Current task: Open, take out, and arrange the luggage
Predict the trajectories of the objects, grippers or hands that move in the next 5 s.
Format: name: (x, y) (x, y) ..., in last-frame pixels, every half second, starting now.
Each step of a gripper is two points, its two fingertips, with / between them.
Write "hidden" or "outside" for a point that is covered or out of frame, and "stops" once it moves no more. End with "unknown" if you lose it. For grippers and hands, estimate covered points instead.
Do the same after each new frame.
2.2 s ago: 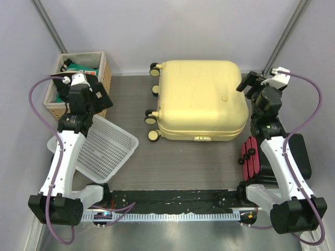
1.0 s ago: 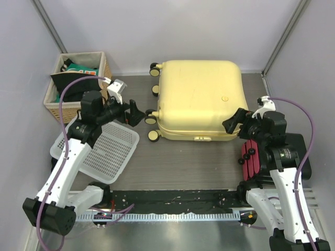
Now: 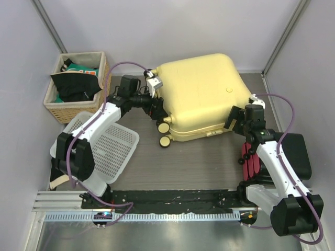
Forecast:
yellow hard-shell suitcase: (201, 98) (200, 97) (197, 97) (197, 97) (197, 97) (198, 95) (188, 96) (184, 96) (189, 95) (191, 94) (193, 94)
robot's left gripper: (161, 106)/(169, 116) (178, 130)/(185, 142) (149, 109)/(163, 120) (135, 92)/(151, 100) (140, 91)/(151, 98) (144, 96)/(151, 100) (135, 114)/(143, 116) (146, 121)/(154, 121) (155, 121)/(162, 120) (160, 122)/(165, 119) (163, 122)/(166, 118)
robot's right gripper: (227, 122)/(244, 128) (232, 114)/(249, 121) (222, 97)/(235, 103) (182, 136)/(193, 139) (183, 135)/(194, 142) (177, 131)/(187, 136) (186, 133)/(197, 135) (206, 127)/(221, 127) (207, 107)/(223, 105) (163, 144)/(173, 140) (160, 136)/(168, 134)

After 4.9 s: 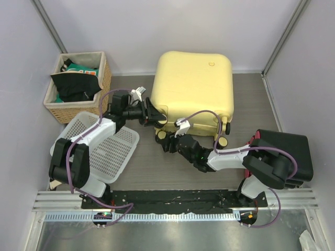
yellow hard-shell suitcase: (193, 94) (193, 94) (193, 94) (193, 94) (193, 94) (192, 94) (191, 93) (190, 93) (189, 93) (187, 91) (186, 90)
robot's left gripper: (163, 122)/(166, 118) (163, 122)/(166, 118) (162, 121)/(166, 118) (163, 121)/(166, 117) (163, 121)/(166, 117) (161, 120)/(165, 117) (158, 120)/(163, 117) (154, 118)/(158, 115) (151, 117)/(156, 114) (150, 117)/(155, 114) (148, 116)/(153, 113)
robot's right gripper: (160, 140)/(168, 137) (161, 127)/(169, 125) (159, 128)/(167, 125) (159, 127)/(164, 126) (163, 125)/(163, 125) (165, 125)/(165, 125) (171, 125)/(171, 125) (191, 128)/(192, 128) (203, 130)/(203, 130) (208, 129)/(208, 129) (213, 128)/(213, 128)

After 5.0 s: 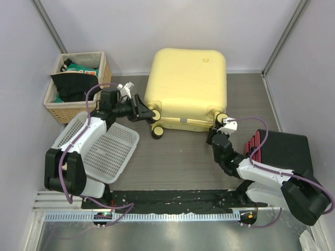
yellow hard-shell suitcase: (186, 90) (185, 89) (184, 89) (183, 87) (188, 88) (194, 89) (194, 89) (194, 89) (192, 89) (181, 87) (174, 87)
robot's left gripper: (148, 116)/(153, 114) (147, 115)/(152, 113) (145, 114)/(150, 112) (143, 113)/(148, 110) (130, 103)/(130, 103) (136, 104)/(146, 103) (161, 122)/(175, 122) (172, 126)/(185, 125) (168, 123)/(178, 122) (141, 116)/(150, 113) (132, 110)/(142, 106)
robot's right gripper: (213, 128)/(213, 128) (213, 126)/(213, 126) (215, 126)/(215, 126) (216, 122)/(216, 122) (231, 119)/(231, 119) (234, 119)/(234, 119) (233, 119)/(233, 119) (233, 119)/(233, 119) (231, 119)/(231, 119) (217, 119)/(217, 119) (213, 115)/(213, 115)

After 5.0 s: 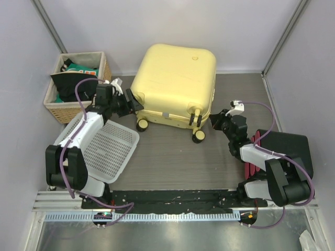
yellow hard-shell suitcase: (174, 87) (174, 86) (174, 86) (175, 87) (175, 87) (179, 94) (176, 94) (185, 89) (197, 89) stops
robot's left gripper: (132, 110)/(142, 106) (131, 88)/(150, 90) (179, 118)/(196, 124) (190, 117)/(208, 122) (193, 121)/(202, 124) (172, 130)/(180, 133) (150, 127)/(158, 129) (130, 111)/(138, 111) (115, 90)/(127, 86) (132, 109)/(145, 104) (145, 106)/(154, 102)
robot's right gripper: (213, 115)/(213, 115) (212, 116)/(212, 116) (212, 116)/(212, 116) (212, 116)/(212, 116) (212, 117)/(213, 117) (216, 114)/(216, 114) (222, 110)/(222, 110) (229, 117)/(229, 117) (237, 121)/(237, 121) (233, 123)/(233, 123) (232, 123)/(232, 123)

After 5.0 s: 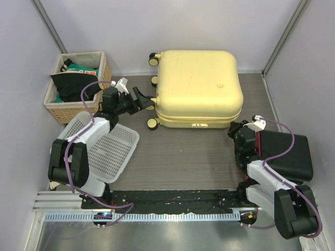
yellow hard-shell suitcase: (197, 89) (197, 89) (197, 89) (196, 88) (194, 85) (188, 83) (182, 84) stops
robot's left gripper: (144, 107)/(154, 102) (151, 105)/(155, 103) (148, 104)/(152, 102) (147, 104)/(152, 101) (147, 102)/(152, 99) (140, 94)/(145, 91) (127, 89)/(133, 85) stops
robot's right gripper: (232, 123)/(232, 123) (232, 123)/(232, 123) (236, 122)/(236, 122) (242, 116)/(242, 116) (243, 104)/(243, 104) (235, 105)/(235, 105) (224, 114)/(224, 114) (227, 110)/(227, 110) (229, 99)/(229, 99) (230, 80)/(230, 80) (228, 70)/(232, 69)

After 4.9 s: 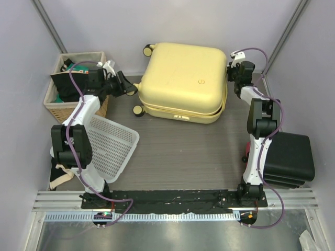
yellow hard-shell suitcase: (182, 83) (181, 83) (182, 83) (183, 83) (183, 83) (183, 83) (184, 84) (189, 84) (191, 83) (193, 82) (193, 76)
robot's left gripper: (128, 90)/(134, 88) (128, 83)/(133, 79) (130, 53)/(133, 50) (135, 45)/(138, 43) (132, 87)/(141, 80) (134, 89)/(140, 81) (139, 90)/(141, 86) (144, 85)/(145, 80) (146, 71)/(147, 66) (142, 80)/(148, 74) (153, 102)/(167, 109)
robot's right gripper: (229, 70)/(229, 70) (237, 63)/(253, 63) (194, 76)/(209, 70) (164, 112)/(176, 109) (171, 120)/(182, 116) (171, 125)/(182, 121) (169, 128)/(180, 123) (163, 137)/(175, 131) (170, 119)/(186, 114) (175, 97)/(192, 93) (186, 60)/(206, 56)

